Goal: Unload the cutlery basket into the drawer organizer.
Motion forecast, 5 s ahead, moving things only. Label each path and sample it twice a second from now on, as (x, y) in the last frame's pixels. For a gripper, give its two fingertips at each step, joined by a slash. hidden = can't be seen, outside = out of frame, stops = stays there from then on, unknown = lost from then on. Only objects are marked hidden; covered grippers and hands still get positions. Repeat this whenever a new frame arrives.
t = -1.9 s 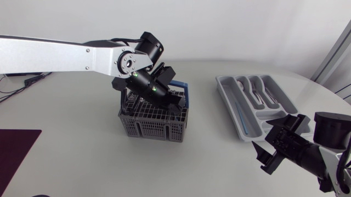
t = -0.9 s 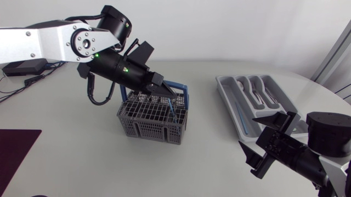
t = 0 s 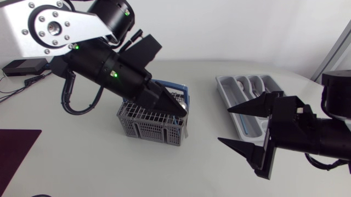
metal teaspoon: (184, 118) (191, 140) (196, 147) (198, 148) (200, 150) (218, 141) (251, 129) (269, 126) (272, 129) (275, 132) (276, 131)
robot's left gripper: (184, 120)/(185, 120) (191, 145)/(191, 146) (195, 153)/(195, 154) (197, 153)/(198, 154) (198, 155)/(199, 156) (189, 109)/(201, 121) (160, 102)/(177, 111) (156, 105)/(174, 113) stops
robot's right gripper: (217, 141)/(228, 111) (205, 159)/(207, 130) (195, 166)/(195, 141) (193, 161)/(193, 151) (194, 158)/(194, 157) (205, 157)/(205, 157) (250, 129)/(250, 129) (279, 124)/(279, 124) (284, 124)/(284, 124) (276, 133)/(276, 129) (282, 133)/(286, 112)

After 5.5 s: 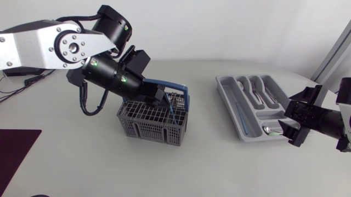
blue straw: (174, 118) (174, 118) (174, 118) (174, 118) (174, 118) (173, 115) (169, 107) (165, 97) (160, 97) (163, 95) (173, 103)
robot's left gripper: (153, 106)/(171, 112) (158, 104)/(175, 110) (162, 101)/(177, 104) (166, 103)/(172, 104) (168, 103)/(171, 104) (168, 106)/(169, 106) (165, 100)/(166, 101) (158, 85)/(158, 85) (150, 85)/(151, 85) (146, 71)/(147, 71) (165, 87)/(166, 87)
robot's right gripper: (277, 123)/(289, 100) (260, 131)/(274, 110) (247, 138)/(261, 118) (245, 139)/(259, 119) (241, 140)/(255, 119) (228, 143)/(241, 121) (217, 143)/(229, 119) (210, 137)/(222, 112) (200, 129)/(212, 103) (195, 130)/(206, 103) (190, 130)/(200, 104)

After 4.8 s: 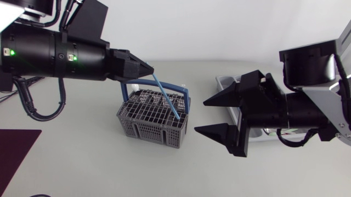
blue straw: (165, 94) (185, 116) (190, 118) (195, 120) (199, 121) (239, 108) (240, 110) stops
robot's left gripper: (154, 77)/(155, 77) (177, 98)/(179, 99) (185, 102)/(186, 102) (186, 102)/(187, 102) (179, 93)/(194, 98) (139, 77)/(164, 81) (123, 101)/(146, 111) (113, 112)/(135, 122) (114, 132)/(124, 138) (120, 135)/(121, 135) (120, 126)/(120, 126)
robot's right gripper: (193, 131)/(203, 104) (187, 134)/(195, 111) (186, 128)/(191, 115) (188, 123)/(190, 120) (194, 126)/(194, 125) (233, 112)/(234, 112) (242, 104)/(243, 103) (235, 109)/(244, 108) (213, 98)/(220, 95) (192, 93)/(192, 93) (187, 106)/(188, 106)

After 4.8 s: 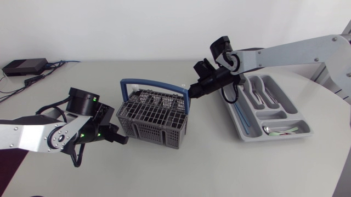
gray cutlery basket with blue handle: (154, 115) (155, 118) (154, 119) (153, 119) (153, 119) (153, 119) (153, 119) (152, 117) (157, 112) (157, 109) (154, 106)
metal teaspoon: (143, 103) (150, 99) (163, 98) (163, 98) (163, 98) (163, 98) (165, 98) (172, 100) (179, 107) (179, 108) (177, 109)
white spoon: (137, 95) (149, 92) (170, 94) (171, 94) (171, 94) (171, 94) (172, 95) (179, 99) (187, 109) (187, 113) (183, 113)
robot's left gripper: (119, 133)/(119, 133) (121, 114)/(122, 115) (132, 99)/(132, 99) (114, 98)/(114, 98) (120, 133)/(121, 133) (132, 161)/(132, 161) (136, 155)/(136, 155) (127, 141)/(127, 141) (127, 115)/(127, 115) (125, 104)/(125, 104) (127, 98)/(127, 98)
robot's right gripper: (185, 98)/(186, 98) (188, 115)/(188, 115) (179, 131)/(179, 131) (192, 108)/(192, 108) (188, 89)/(188, 89) (179, 85)/(179, 85) (167, 89)/(167, 89) (176, 94)/(176, 94) (190, 109)/(190, 109) (190, 113)/(190, 113) (187, 116)/(187, 116)

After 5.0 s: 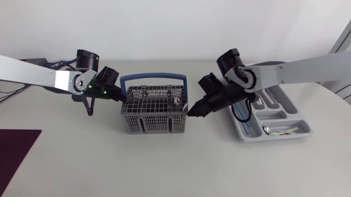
metal teaspoon: (177, 109) (177, 109) (177, 109) (177, 109) (177, 109) (177, 109) (177, 109) (176, 108) (175, 106) (176, 96) (182, 98)
robot's left gripper: (127, 98)/(127, 98) (118, 96)/(118, 96) (134, 102)/(134, 102) (158, 112)/(161, 114) (165, 101)/(179, 109) (172, 100)/(185, 108) (177, 103)/(184, 107) (181, 106)/(182, 107) (180, 103)/(181, 103) (180, 91)/(181, 91) (184, 97)/(185, 98)
robot's right gripper: (187, 116)/(187, 116) (188, 116)/(188, 116) (195, 117)/(195, 117) (197, 120)/(208, 113) (199, 126)/(213, 116) (202, 125)/(215, 115) (202, 127)/(216, 116) (203, 126)/(217, 116) (205, 127)/(219, 116) (212, 127)/(226, 111) (220, 133)/(230, 108)

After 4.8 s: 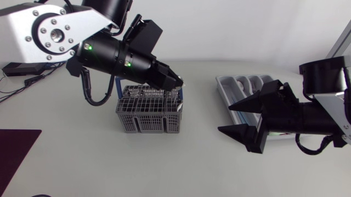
metal teaspoon: (177, 91) (189, 108) (201, 125) (212, 138) (215, 138) (215, 141) (237, 128) (267, 120) (283, 119) (281, 123) (276, 130)
robot's left gripper: (182, 89)/(183, 90) (193, 112)/(194, 113) (209, 137)/(210, 139) (215, 142)/(215, 143) (217, 142)/(218, 143) (218, 137)/(219, 140) (190, 81)/(207, 93) (177, 92)/(197, 106) (175, 97)/(195, 111) (170, 98)/(189, 112) (168, 97)/(188, 111)
robot's right gripper: (217, 130)/(229, 109) (220, 144)/(226, 114) (216, 162)/(215, 129) (210, 161)/(208, 134) (208, 152)/(208, 143) (209, 145)/(209, 144) (229, 130)/(229, 130) (267, 123)/(267, 123) (280, 123)/(280, 123) (281, 120)/(281, 120) (279, 133)/(282, 122)

